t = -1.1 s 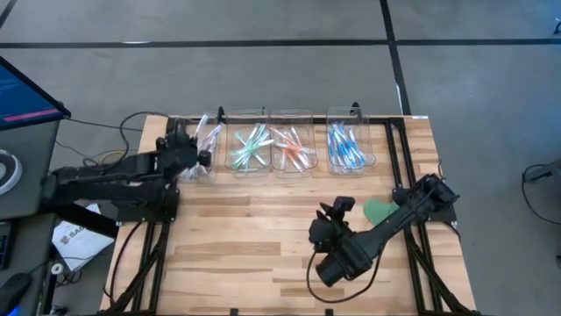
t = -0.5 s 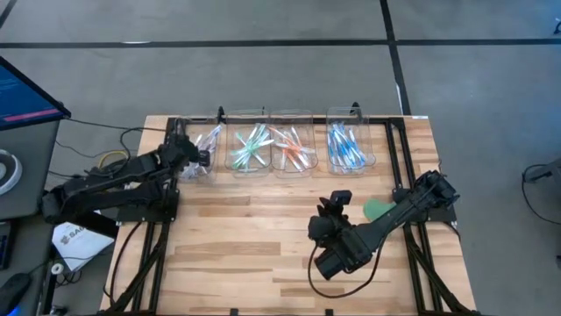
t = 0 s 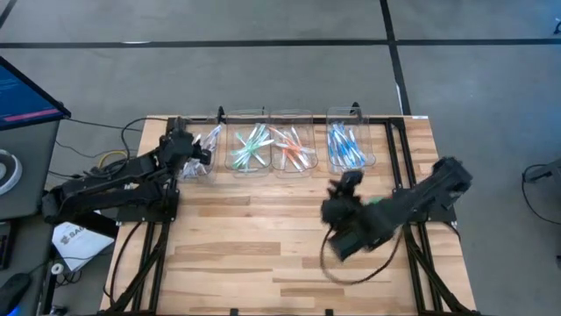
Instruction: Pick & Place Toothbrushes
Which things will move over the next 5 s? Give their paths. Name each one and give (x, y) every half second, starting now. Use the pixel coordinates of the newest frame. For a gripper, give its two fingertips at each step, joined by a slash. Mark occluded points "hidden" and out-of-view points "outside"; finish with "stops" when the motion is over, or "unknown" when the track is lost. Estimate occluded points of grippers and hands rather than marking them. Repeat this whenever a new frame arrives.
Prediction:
robot's left gripper: (194, 138)/(199, 140) (206, 138)/(211, 142) (216, 147)/(220, 152) (213, 159)/(216, 164) (211, 165)/(213, 171) (214, 169)/(216, 174) (217, 172)/(219, 178) (221, 184)/(221, 190) (223, 192)/(223, 192) (224, 200)/(224, 201) (221, 197)/(221, 197)
robot's right gripper: (325, 190)/(327, 183) (359, 163)/(363, 157) (348, 188)/(349, 181) (347, 194)/(348, 187) (351, 195)/(351, 187) (356, 212)/(353, 204) (359, 220)/(355, 212) stops

